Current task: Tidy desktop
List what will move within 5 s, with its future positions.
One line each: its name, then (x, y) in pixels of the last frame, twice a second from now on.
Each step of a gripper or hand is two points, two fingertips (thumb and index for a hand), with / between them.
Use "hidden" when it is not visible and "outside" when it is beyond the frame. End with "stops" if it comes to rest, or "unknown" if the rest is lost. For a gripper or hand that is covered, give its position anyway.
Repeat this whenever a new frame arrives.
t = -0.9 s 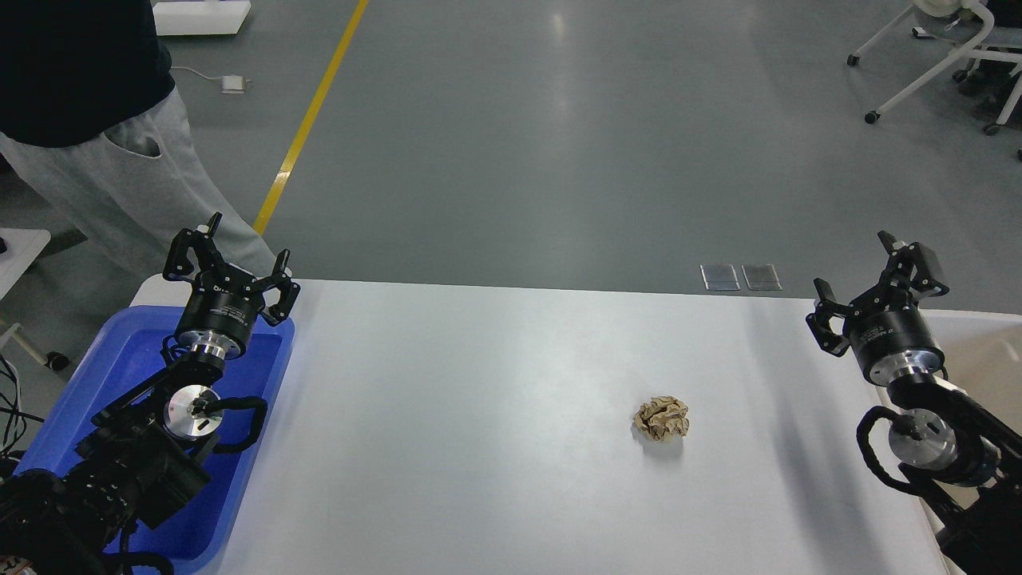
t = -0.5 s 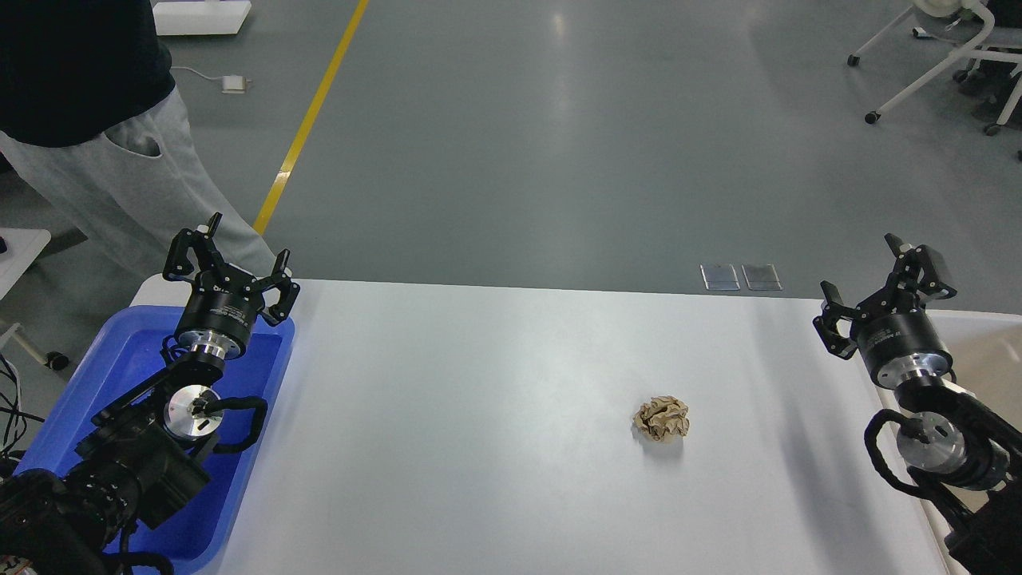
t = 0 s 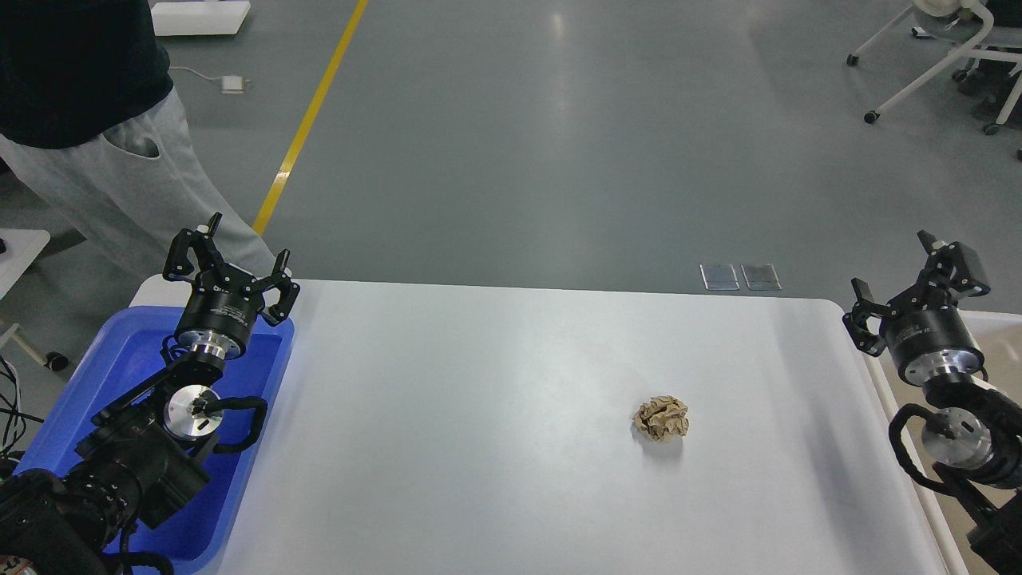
crumpled brown paper ball: (661, 418) (661, 418) (661, 418) (661, 418) (661, 418) (661, 418) (661, 418) (661, 418) (656, 422) (656, 411) (693, 321)
robot's right gripper: (939, 235)/(874, 277) (933, 229)/(870, 273) (895, 204)/(848, 260) (736, 225)/(755, 278) (665, 330)/(718, 339) (625, 408)/(676, 389) (627, 421)/(676, 397) (636, 419)/(683, 397) (648, 412)/(648, 412) (650, 400)/(650, 400) (680, 315)/(680, 315)

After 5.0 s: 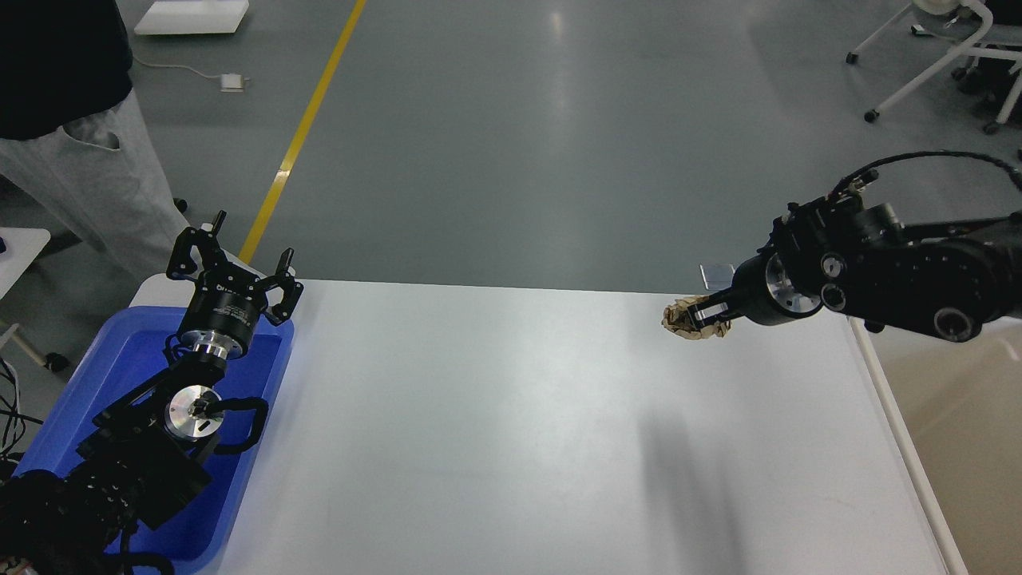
crumpled brown paper ball: (695, 318) (768, 258) (888, 242) (986, 276) hidden hidden hidden hidden hidden hidden hidden
human hand on the left: outside outside outside outside (41, 145)/(40, 152) (111, 135)/(111, 141) (220, 147)/(222, 155) (337, 183)/(334, 194) (591, 105)/(589, 115) outside outside
human hand on the right: outside outside outside outside (214, 61)/(225, 51) (277, 44)/(296, 61) (362, 27)/(375, 35) outside outside outside outside
robot's right gripper: (682, 312)/(682, 312) (744, 240)/(744, 240) (885, 224)/(885, 224) (1017, 256)/(1017, 256) outside outside outside outside outside outside/(1015, 395) (949, 236)/(902, 292)

